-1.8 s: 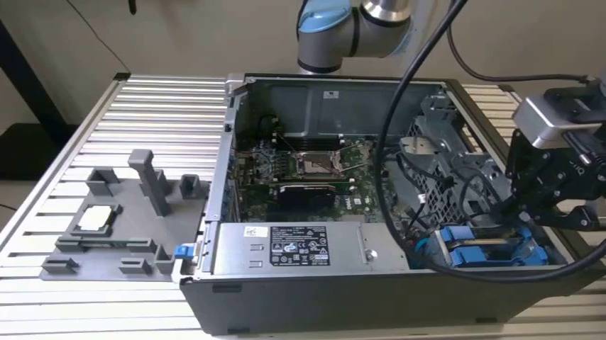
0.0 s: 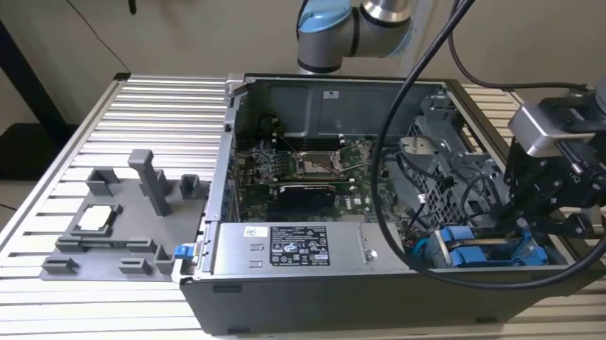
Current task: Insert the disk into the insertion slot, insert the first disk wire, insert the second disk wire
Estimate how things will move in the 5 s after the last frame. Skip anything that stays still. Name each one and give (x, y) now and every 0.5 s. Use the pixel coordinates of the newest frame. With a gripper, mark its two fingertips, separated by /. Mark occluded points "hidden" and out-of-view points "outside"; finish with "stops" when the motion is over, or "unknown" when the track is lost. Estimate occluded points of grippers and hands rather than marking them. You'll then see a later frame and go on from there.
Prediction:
gripper: (505, 217)/(508, 223) (504, 218)/(508, 224) (503, 219)/(507, 226) (501, 221)/(505, 228) (501, 219)/(506, 228) (510, 207)/(517, 219) (520, 196)/(528, 208) (527, 188)/(536, 200) (527, 187)/(536, 200) (523, 182)/(531, 194) (513, 171)/(521, 183)

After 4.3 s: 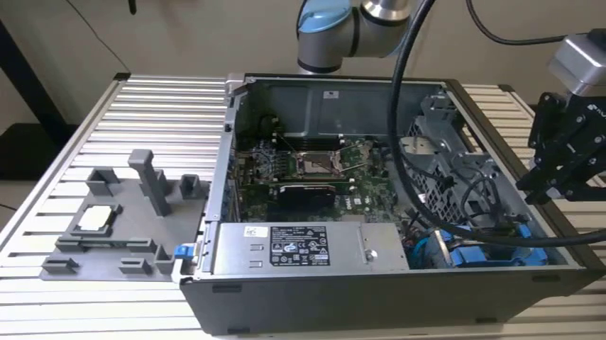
gripper: (526, 185)/(534, 198) (517, 175)/(525, 187) (508, 165)/(515, 176) (501, 161)/(507, 171) (485, 161)/(491, 172) (468, 162)/(474, 172) (451, 162)/(456, 173) (446, 163)/(452, 174) (446, 168)/(452, 179) stops

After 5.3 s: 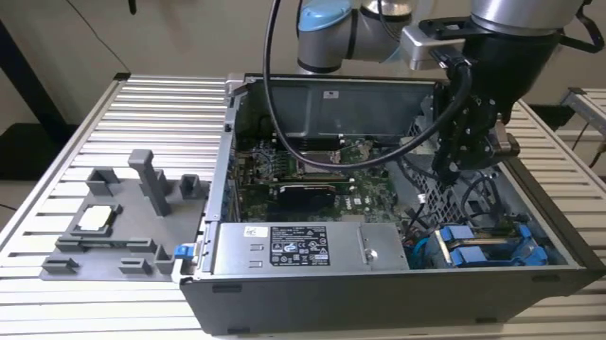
black disk cable with white tag: (419, 178) (419, 178) (419, 178) (419, 178) (419, 178) (419, 178) (419, 178) (421, 178) (422, 178) (426, 180) (432, 182)
gripper: (442, 168)/(448, 178) (441, 169)/(447, 178) (441, 171)/(447, 180) (441, 172)/(447, 181) (441, 175)/(447, 184) (441, 177)/(447, 186) (442, 178)/(447, 186) (443, 180)/(446, 184) (443, 180)/(446, 184) (448, 185)/(450, 188) (455, 191)/(458, 195)

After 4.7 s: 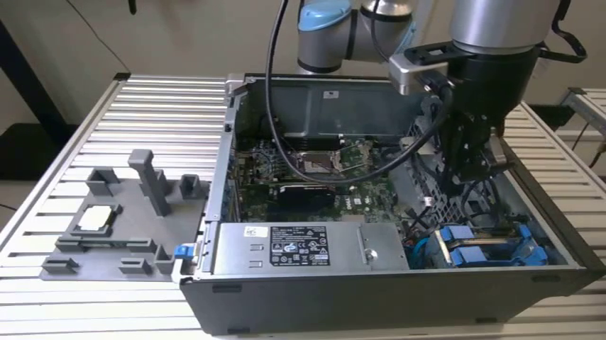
black disk cable with white tag: (428, 180) (434, 183) (440, 186) (447, 190) (453, 192) (458, 193) (461, 194) (458, 192) (455, 188) stops
gripper: (451, 187)/(453, 191) (458, 194)/(461, 197) (467, 201)/(470, 205) (476, 208)/(479, 212) (485, 215)/(488, 219) (495, 220)/(499, 224) (498, 221)/(501, 225) (492, 213)/(495, 217) (486, 203)/(488, 207) (483, 199)/(486, 203) (486, 205)/(488, 210)

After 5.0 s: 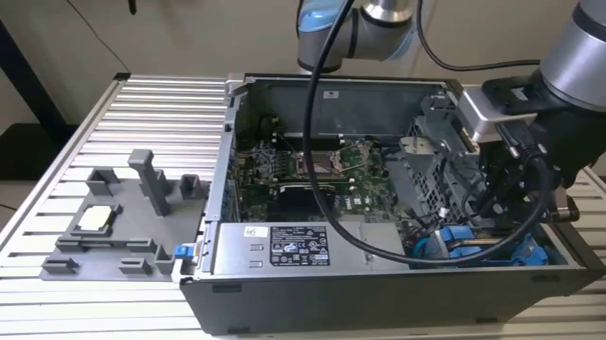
gripper: (486, 205)/(488, 210) (488, 212)/(490, 217) (488, 214)/(490, 218) (487, 214)/(490, 219) (489, 214)/(492, 219) stops

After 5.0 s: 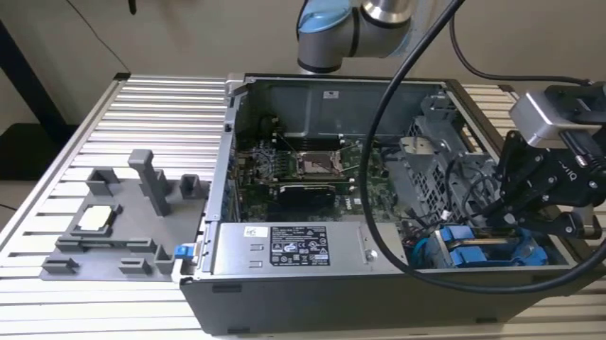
gripper: (493, 215)/(495, 219) (492, 216)/(494, 220) (491, 217)/(493, 221) (490, 218)/(492, 222) (489, 219)/(491, 224) (489, 220)/(491, 225) (488, 221)/(490, 226) (487, 223)/(489, 228) (490, 214)/(495, 225) (497, 206)/(502, 217) (505, 197)/(511, 207)

